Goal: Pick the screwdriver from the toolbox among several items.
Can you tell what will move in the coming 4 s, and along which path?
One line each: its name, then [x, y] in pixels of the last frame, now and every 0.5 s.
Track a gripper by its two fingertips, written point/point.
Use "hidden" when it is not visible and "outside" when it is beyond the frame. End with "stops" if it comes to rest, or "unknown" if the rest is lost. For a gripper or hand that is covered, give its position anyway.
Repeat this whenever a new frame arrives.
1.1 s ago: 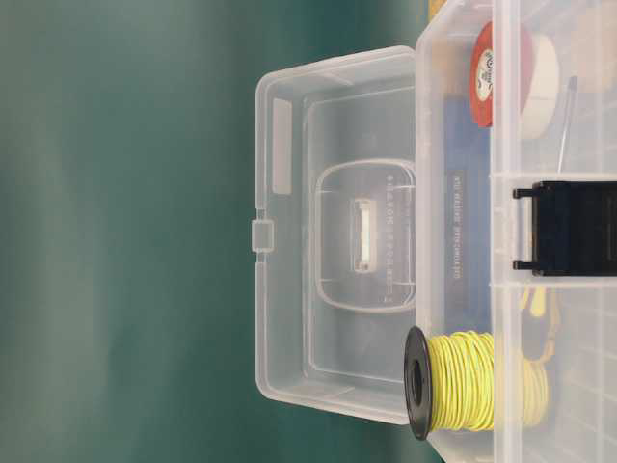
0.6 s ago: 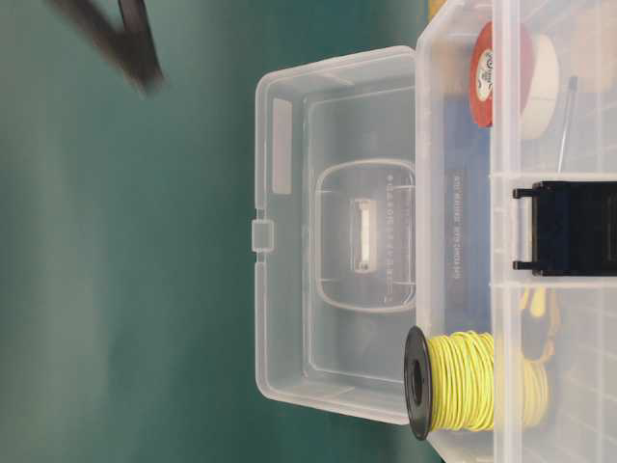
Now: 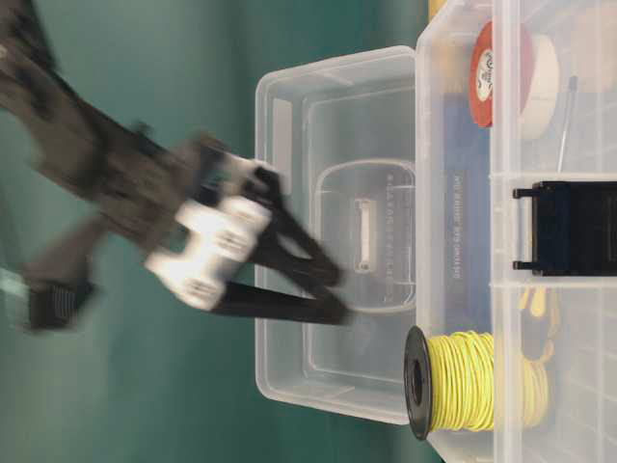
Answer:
yellow and black screwdriver: [548, 264] [546, 264] [507, 257] [449, 251] [431, 262] hidden hidden hidden hidden
robot gripper: [349, 316]/[342, 277] [515, 298]/[498, 259] [516, 282]/[510, 251] [463, 276]/[463, 253] [457, 291]/[451, 270] outside outside [416, 231]/[431, 223] outside

